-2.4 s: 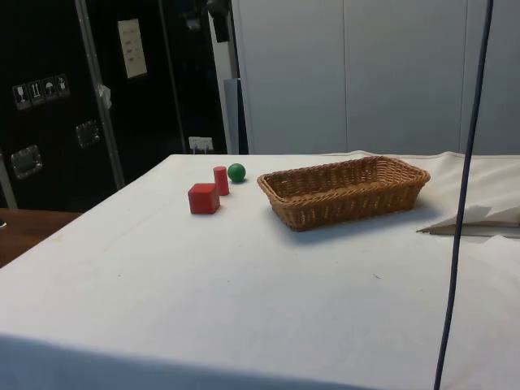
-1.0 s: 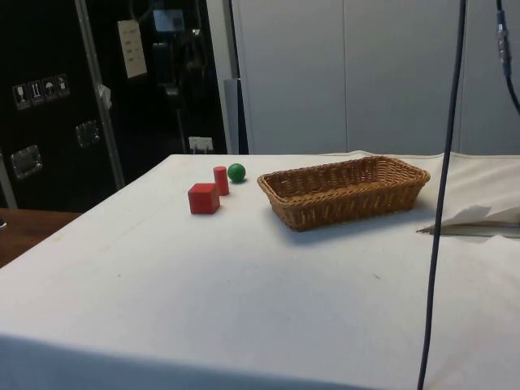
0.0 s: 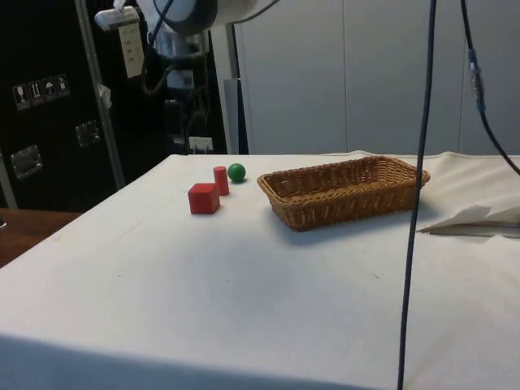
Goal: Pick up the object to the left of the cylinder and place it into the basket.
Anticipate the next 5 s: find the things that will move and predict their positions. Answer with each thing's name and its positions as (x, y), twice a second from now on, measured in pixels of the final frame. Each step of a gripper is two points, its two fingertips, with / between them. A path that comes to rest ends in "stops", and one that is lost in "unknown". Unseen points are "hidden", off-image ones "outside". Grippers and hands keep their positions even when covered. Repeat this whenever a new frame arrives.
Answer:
red cube: (204, 198) (204, 198) (204, 198) (204, 198) (204, 198) (204, 196) (203, 188) (203, 175) (203, 160) (203, 144) (209, 133)
black two-finger gripper: (180, 152)/(198, 137) (181, 171)/(199, 155) (185, 186)/(201, 169) (191, 194)/(205, 177) (193, 203)/(207, 186) (196, 208)/(208, 192) (194, 199)/(207, 184) (195, 186)/(207, 171) (195, 170)/(207, 156) (194, 153)/(207, 140) (200, 142)/(213, 130)

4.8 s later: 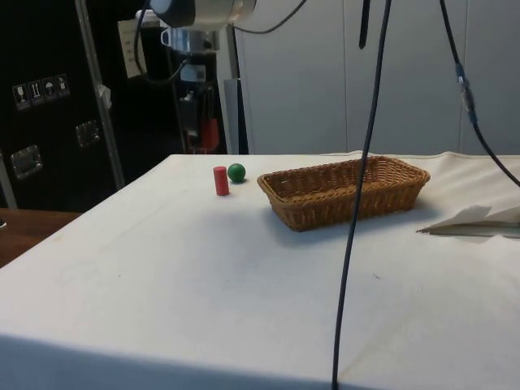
red cube: (203, 134) (217, 132) (231, 129) (245, 128) (258, 130) (270, 133) (284, 139) (299, 145) (319, 158) (336, 171) (337, 177)
black two-finger gripper: (194, 143)/(207, 131) (209, 141)/(221, 129) (224, 139)/(235, 126) (238, 138)/(248, 126) (251, 140)/(260, 128) (263, 143)/(272, 130) (278, 150)/(285, 136) (294, 157)/(300, 143) (314, 169)/(319, 155) (332, 183)/(335, 166) (335, 185)/(337, 167)

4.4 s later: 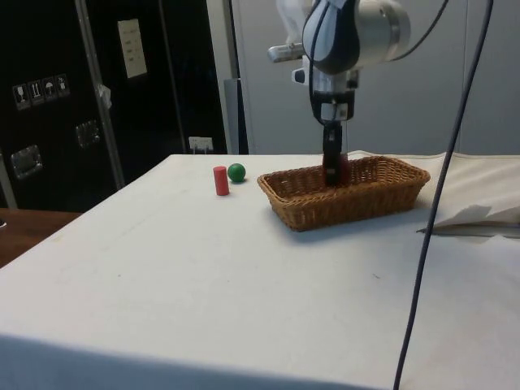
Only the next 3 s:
red cube: (336, 170) (337, 175) (338, 181) stops
black two-finger gripper: (331, 182)/(335, 166) (334, 185)/(337, 167) (337, 188)/(339, 168) (328, 183)/(331, 164) (318, 179)/(323, 160) (293, 163)/(301, 148) (273, 152)/(282, 138)

